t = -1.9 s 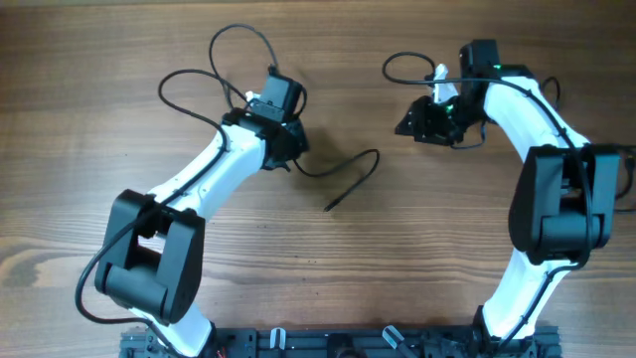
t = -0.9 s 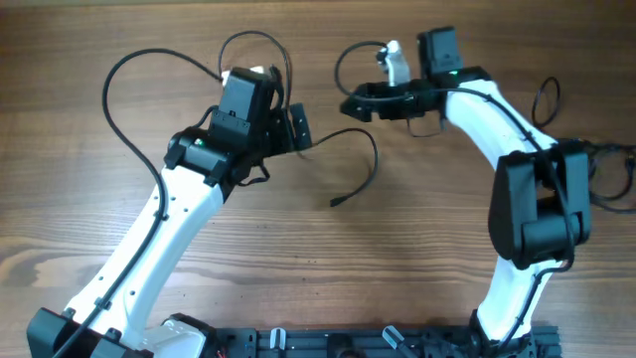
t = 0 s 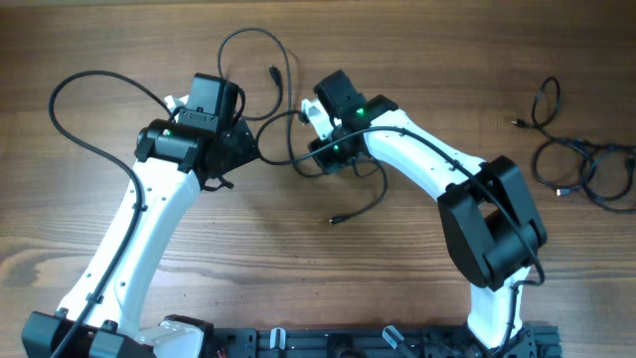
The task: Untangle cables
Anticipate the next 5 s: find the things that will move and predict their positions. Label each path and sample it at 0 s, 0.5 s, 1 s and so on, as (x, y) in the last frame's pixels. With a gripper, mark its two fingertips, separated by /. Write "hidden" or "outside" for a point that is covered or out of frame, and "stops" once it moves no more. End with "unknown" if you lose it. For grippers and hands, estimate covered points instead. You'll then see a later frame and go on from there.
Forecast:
long black cable: (294, 124) (311, 138) (311, 139) (408, 145) (485, 149) stops
robot's left gripper: (194, 167)/(242, 146) (194, 167)/(242, 146) (190, 168)/(239, 146) (191, 167)/(240, 146) (191, 167)/(240, 146) (191, 167)/(240, 146) (191, 167)/(240, 146) (191, 167)/(240, 146) (191, 167)/(240, 146) (191, 167)/(240, 146) (180, 162)/(230, 138)
robot's right gripper: (321, 160)/(322, 159) (330, 127)/(352, 120) (292, 130)/(305, 126) (383, 132)/(383, 132) (514, 138)/(514, 138) (481, 120)/(523, 140) (420, 106)/(461, 114) (420, 88)/(461, 95) stops

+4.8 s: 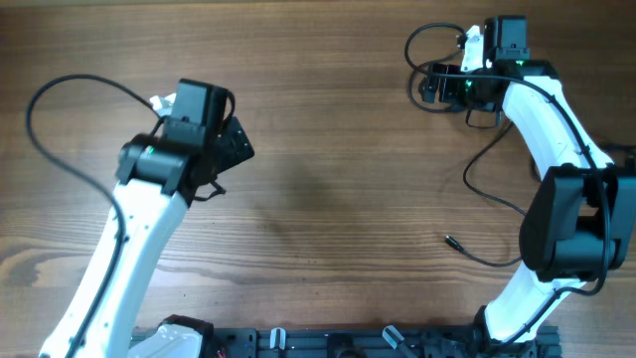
robot's left gripper: (186, 164)/(235, 141) (176, 162)/(227, 136) (193, 155)/(238, 131) (215, 201)/(251, 188) (201, 197)/(242, 193) (180, 192)/(224, 187) stops
robot's right gripper: (420, 88)/(461, 95) (420, 88)/(461, 95) (420, 87)/(460, 94) (420, 88)/(460, 95) (420, 88)/(460, 95) (420, 88)/(460, 95) (420, 88)/(460, 95) (420, 88)/(460, 95) (420, 88)/(460, 95) (413, 50)/(463, 47) (461, 60)/(527, 44)

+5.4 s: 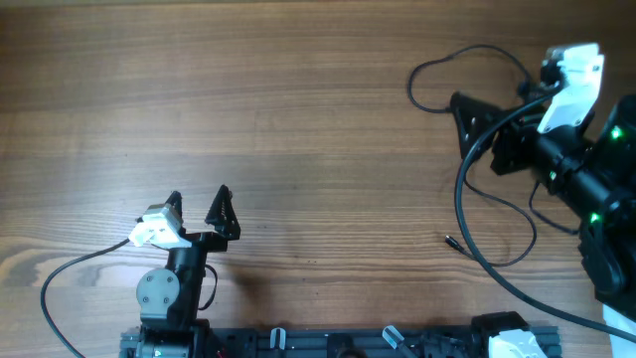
robot's right gripper: (454, 101)/(516, 89) (439, 151)/(494, 144) (424, 218)/(472, 214) (432, 178)/(484, 160) (435, 191)/(494, 169) (429, 196)/(483, 178) (440, 190)/(492, 179) stops

